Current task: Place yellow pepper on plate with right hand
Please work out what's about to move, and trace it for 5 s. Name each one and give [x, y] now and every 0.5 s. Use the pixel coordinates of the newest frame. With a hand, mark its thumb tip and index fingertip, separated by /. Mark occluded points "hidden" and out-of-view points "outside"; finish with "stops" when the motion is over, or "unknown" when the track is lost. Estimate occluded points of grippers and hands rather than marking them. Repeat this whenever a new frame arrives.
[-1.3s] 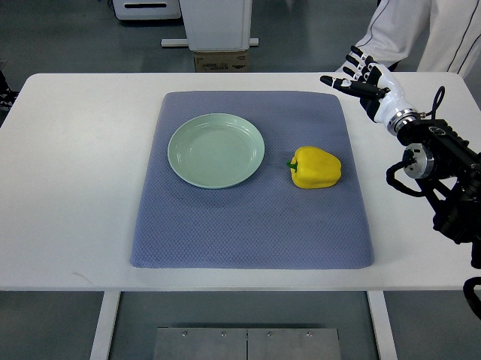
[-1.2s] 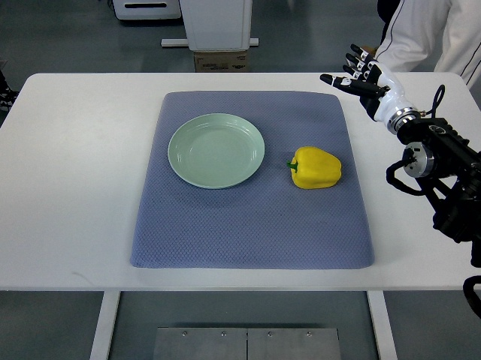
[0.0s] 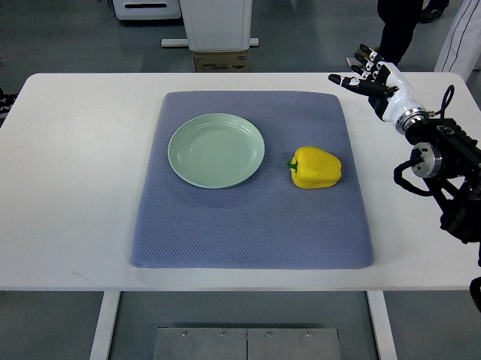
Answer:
yellow bell pepper: [315, 167] [315, 167] [315, 167] [315, 167] [315, 167] [315, 167] [315, 167] [315, 167] [316, 163] [299, 142] [273, 120]
black and white robot hand: [329, 77]/[361, 46] [329, 80]/[361, 47] [326, 88]/[354, 51] [319, 105]/[338, 57] [312, 128]/[319, 70] [308, 160]/[302, 98] [305, 183]/[290, 121] [307, 188]/[292, 131] [307, 180]/[294, 140] [289, 157]/[279, 120] [261, 134]/[254, 98]

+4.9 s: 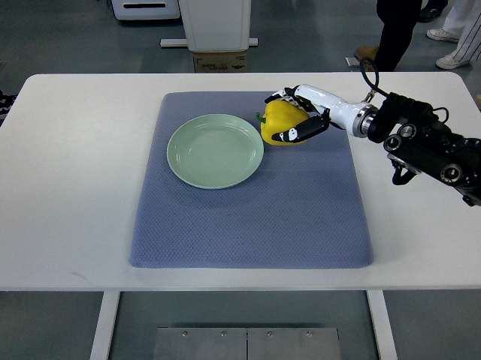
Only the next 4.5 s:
yellow bell pepper: [284, 123] [232, 124] [224, 140] [229, 148] [233, 147] [234, 151] stops
black and white robot hand: [273, 137]/[265, 101] [219, 139]/[211, 102] [212, 155]/[202, 119] [217, 162]/[207, 125] [220, 156]/[214, 107] [227, 139]/[233, 79] [254, 101]/[276, 50] [300, 88]/[333, 53] [320, 89]/[353, 64] [340, 76]/[374, 64]

